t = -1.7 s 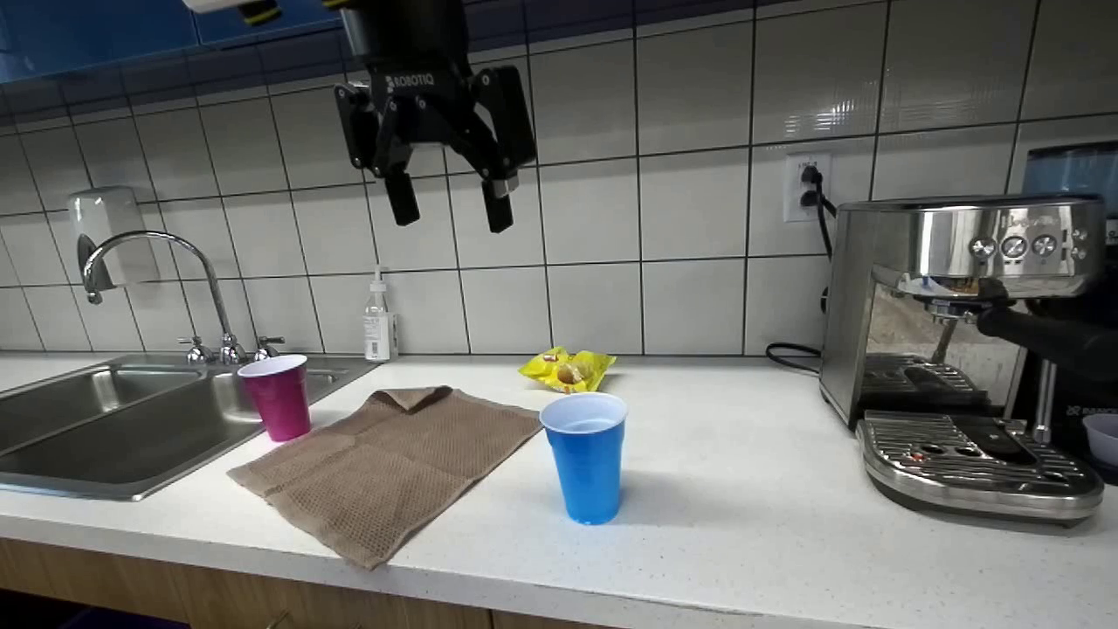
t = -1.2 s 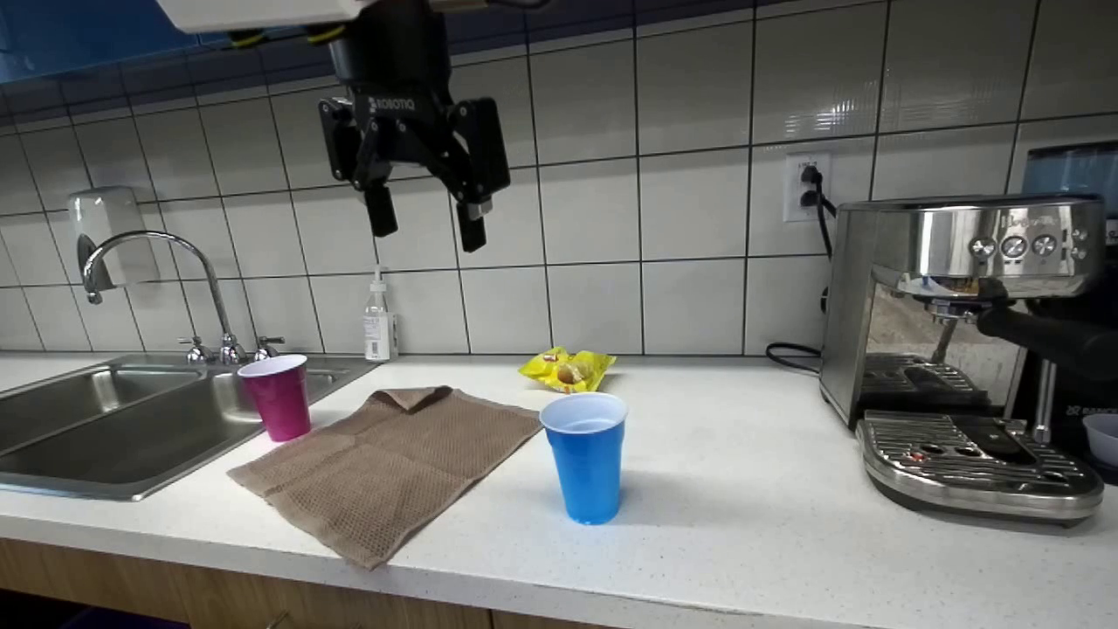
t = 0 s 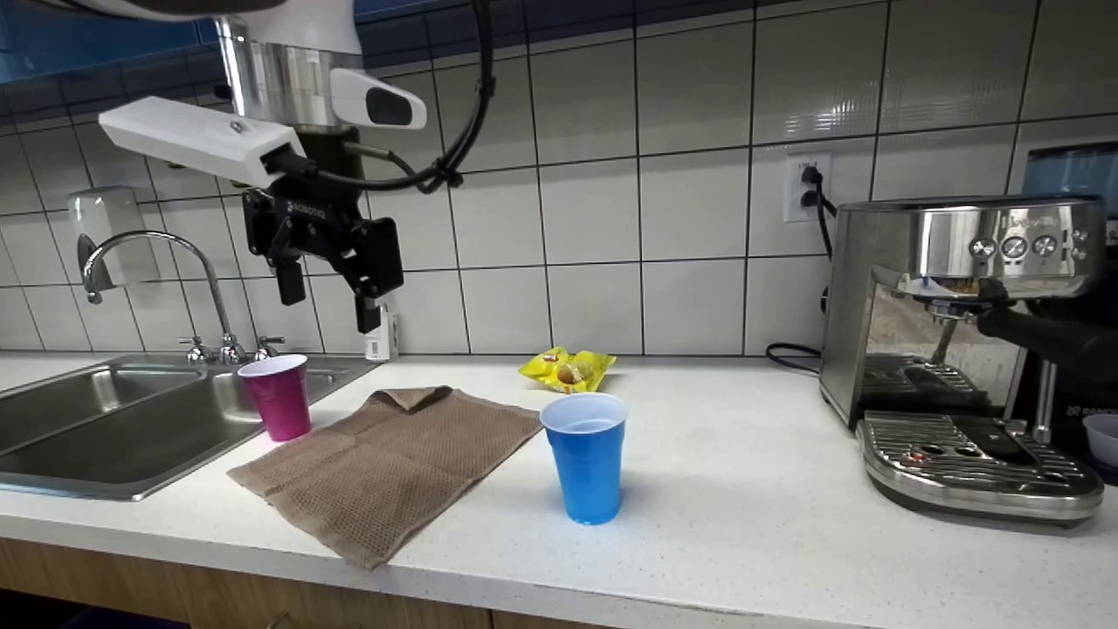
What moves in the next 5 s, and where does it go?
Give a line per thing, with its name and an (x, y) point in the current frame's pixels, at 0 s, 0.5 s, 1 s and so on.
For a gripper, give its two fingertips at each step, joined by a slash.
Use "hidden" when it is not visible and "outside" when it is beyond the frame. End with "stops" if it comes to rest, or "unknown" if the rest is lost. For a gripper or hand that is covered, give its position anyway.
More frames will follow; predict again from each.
gripper: (370, 327)/(297, 304) (360, 341)/(295, 317) (362, 370)/(303, 347) (381, 384)/(327, 364) (394, 381)/(344, 364) (406, 378)/(358, 363) (419, 378)/(372, 365) (421, 377)/(374, 365) (419, 379)/(372, 367) (420, 403)/(374, 392) (433, 405)/(388, 397)

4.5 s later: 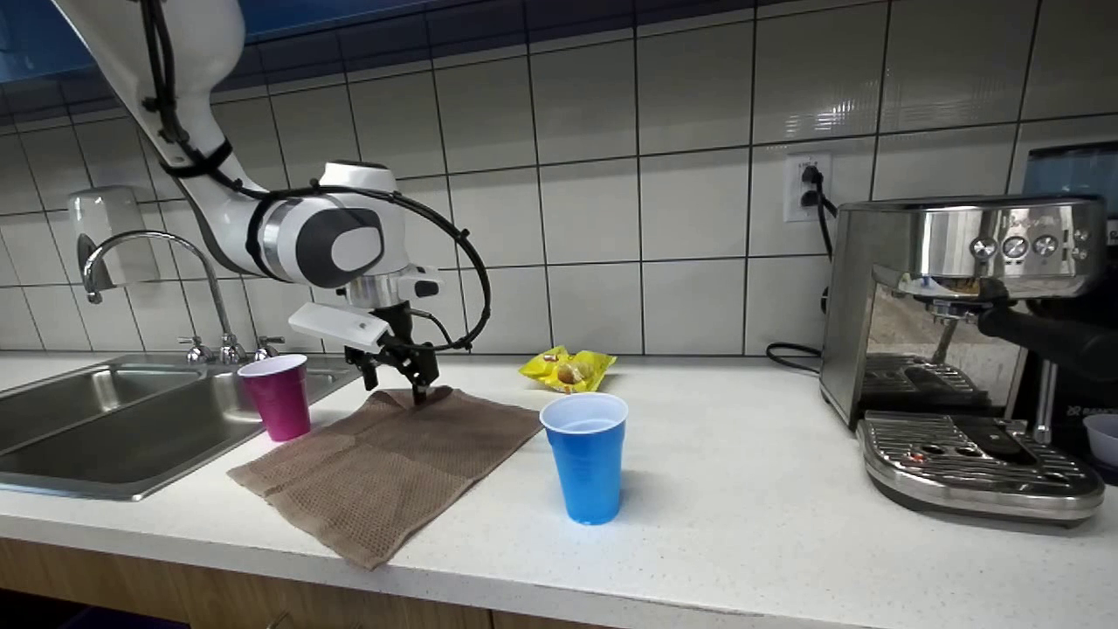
gripper: (420, 401)/(373, 390) (432, 405)/(387, 397) (429, 406)/(385, 398) (427, 403)/(383, 394) (430, 401)/(386, 392) (430, 402)/(387, 393) (426, 400)/(393, 393) (414, 401)/(406, 399) (414, 400)/(413, 399) (419, 392)/(418, 392) (418, 376)/(417, 376)

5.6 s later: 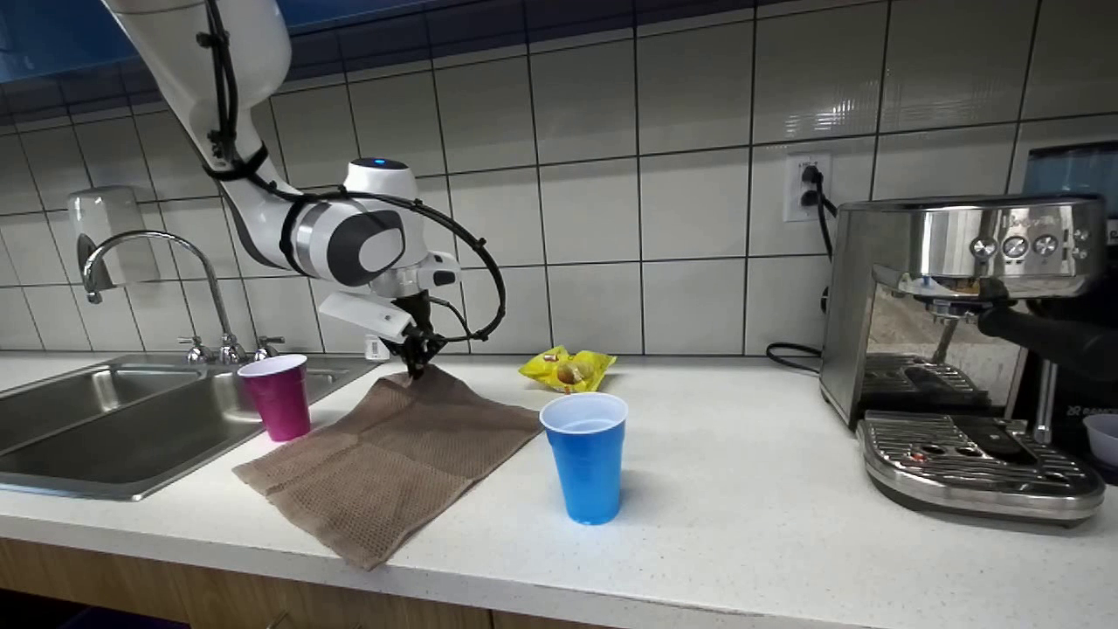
gripper: (418, 377)/(416, 377) (409, 375)/(408, 374) (406, 374)/(404, 373) (400, 370)/(399, 369) (407, 366)/(406, 366) (411, 354)/(409, 354) (403, 348)/(401, 348) (401, 352)/(400, 351) (401, 355)/(399, 355) (402, 354)/(400, 354) (394, 363)/(392, 362)

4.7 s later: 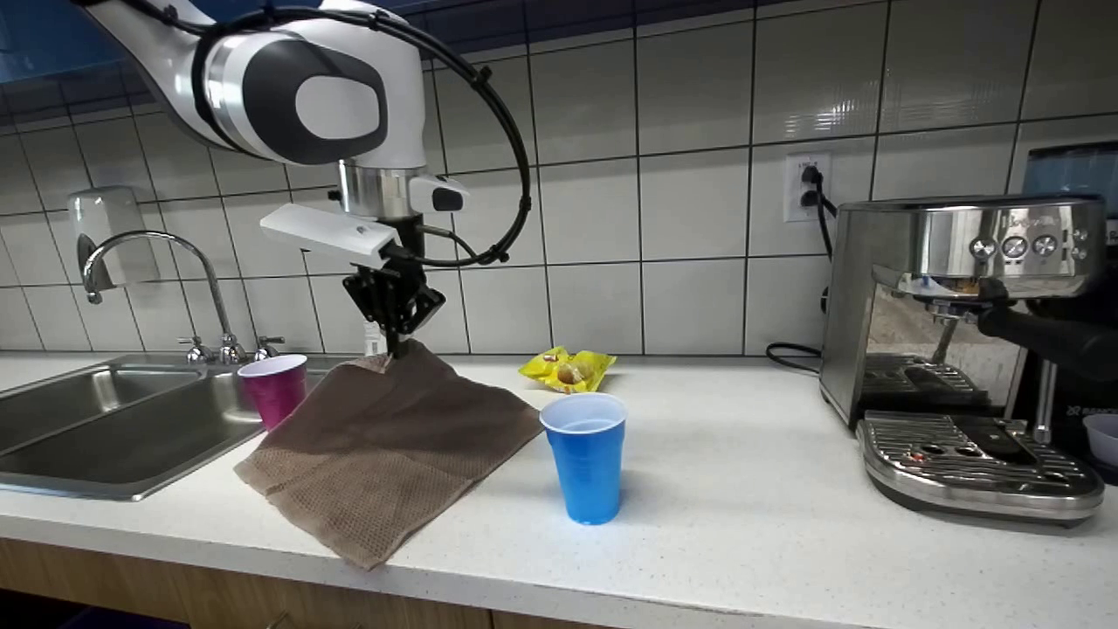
brown towel: (383, 449) (383, 455) (382, 461) (380, 468) (379, 474) (378, 478) (377, 482) (376, 484) stops
gripper: (400, 356)/(399, 356) (390, 370)/(388, 369) (387, 382)/(385, 382) (381, 405)/(379, 404) (374, 423)/(372, 423) (370, 439)/(368, 439) (368, 466)/(366, 466) (367, 487)/(365, 487) (366, 504)/(364, 504) (366, 525)/(364, 525) (368, 539)/(360, 539)

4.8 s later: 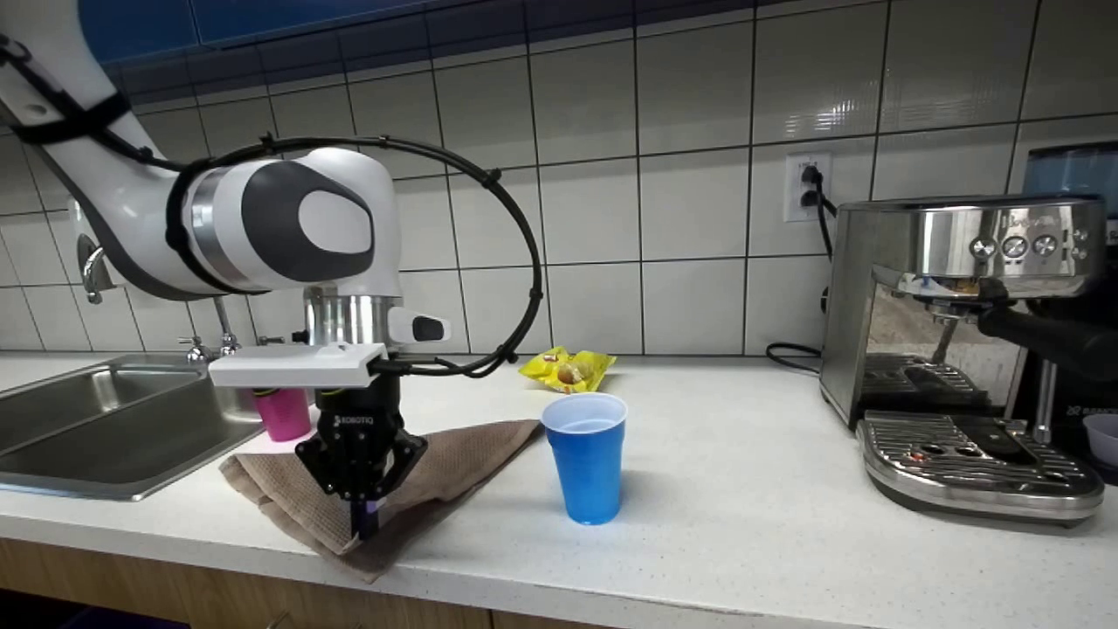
gripper: (366, 536)/(364, 536) (383, 538)/(346, 537) (405, 525)/(325, 524) (413, 510)/(333, 508) (420, 480)/(347, 474) (420, 481)/(347, 475) (415, 478)/(345, 471) (418, 441)/(362, 429) (443, 424)/(401, 410) (475, 427)/(440, 411) (508, 426)/(473, 411)

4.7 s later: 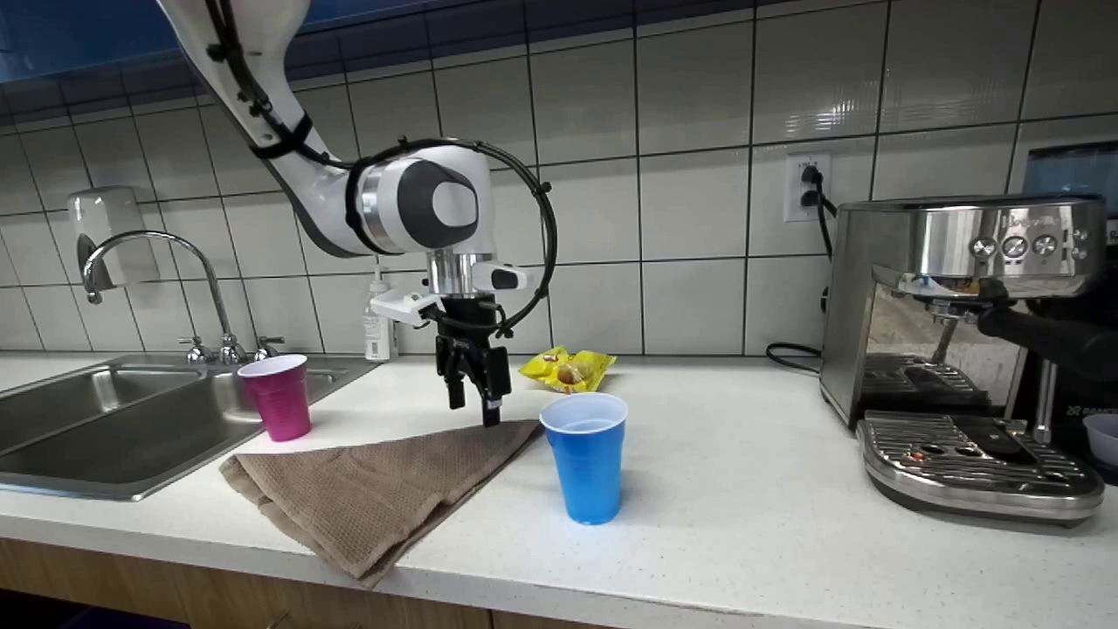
gripper: (492, 426)/(457, 411) (518, 428)/(484, 414) (535, 430)/(502, 416) (559, 429)/(528, 415) (568, 425)/(538, 411) (568, 425)/(539, 412) (570, 430)/(542, 417) (565, 434)/(549, 426) (557, 432)/(556, 431) (559, 430)/(557, 430) (563, 412)/(562, 411)

